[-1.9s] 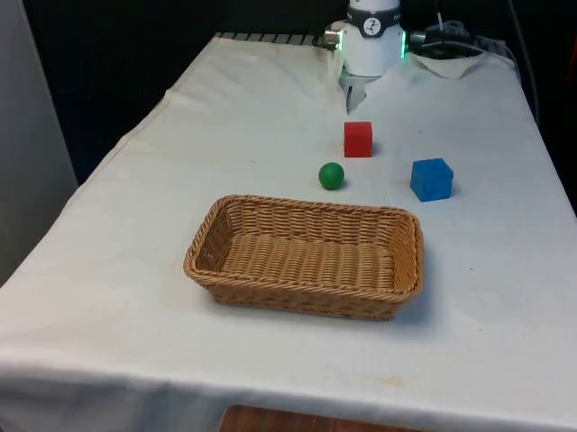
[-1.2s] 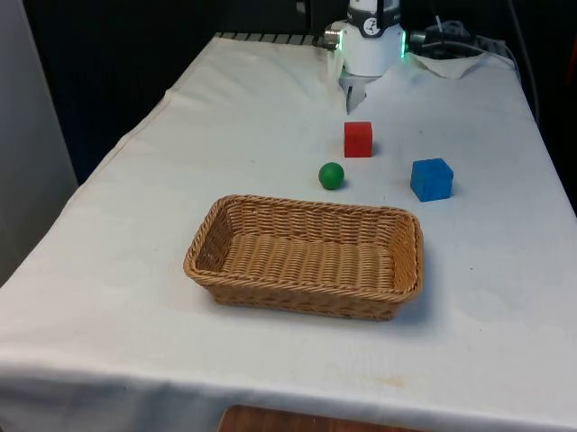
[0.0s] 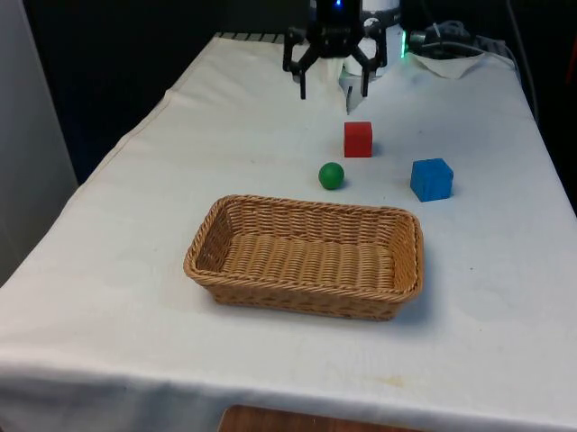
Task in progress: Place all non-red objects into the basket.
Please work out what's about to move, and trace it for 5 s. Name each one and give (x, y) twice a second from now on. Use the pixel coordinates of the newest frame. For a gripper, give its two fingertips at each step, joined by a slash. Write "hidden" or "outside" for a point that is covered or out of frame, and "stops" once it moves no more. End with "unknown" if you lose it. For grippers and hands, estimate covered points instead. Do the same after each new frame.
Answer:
green ball: (331, 175) (331, 175) (331, 175) (331, 175) (325, 175) (325, 163) (329, 140) (329, 121) (320, 127) (307, 153) (287, 186)
black two-finger gripper: (303, 98)/(364, 96) (299, 127)/(358, 126) (297, 154)/(353, 155) (294, 175)/(349, 177) (302, 182)/(340, 184) (309, 172)/(339, 173) (314, 150)/(345, 150) (312, 132)/(345, 132) (302, 137)/(337, 137) (288, 164)/(326, 164) (268, 198)/(306, 197)

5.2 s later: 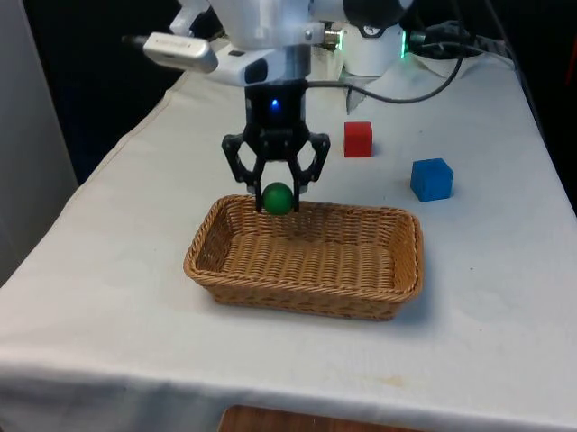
green ball: (278, 199) (272, 230) stops
black two-finger gripper: (259, 212)/(297, 211) (253, 240)/(290, 240) (240, 243)/(301, 243) (236, 222)/(305, 222) (235, 197)/(305, 196) (256, 163)/(327, 162) (286, 139)/(358, 137) (324, 132)/(395, 129) (360, 126)/(431, 121) (393, 124)/(462, 117) (412, 136)/(477, 127)

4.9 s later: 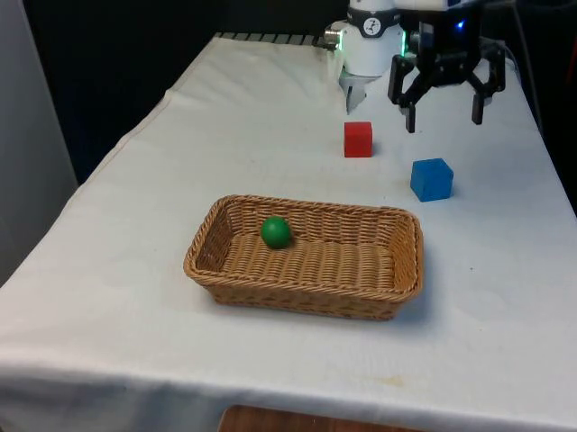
blue cube: (432, 180) (432, 180) (432, 180) (433, 180) (436, 179) (440, 178) (444, 174) (447, 158) (449, 136) (443, 125) (421, 137)
black two-finger gripper: (411, 132)/(477, 123) (414, 148)/(475, 138) (414, 155)/(472, 145) (413, 158)/(468, 149) (420, 172)/(466, 165) (427, 186)/(464, 181) (433, 188)/(467, 183) (435, 173)/(471, 167) (435, 152)/(474, 146) (428, 142)/(469, 136) (405, 155)/(448, 149)

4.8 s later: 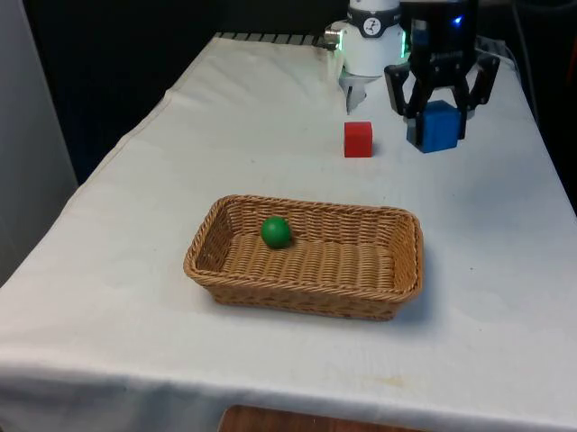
blue cube: (434, 127) (403, 152) (368, 175) (350, 209) (336, 238) (332, 242) stops
black two-finger gripper: (418, 144)/(461, 139) (386, 171)/(429, 166) (350, 193)/(394, 189) (330, 226)/(374, 223) (313, 252)/(359, 250) (300, 245)/(361, 242) (290, 232)/(362, 229) (288, 194)/(361, 190) (289, 156)/(362, 152) (294, 123)/(366, 118) (296, 105)/(367, 102)

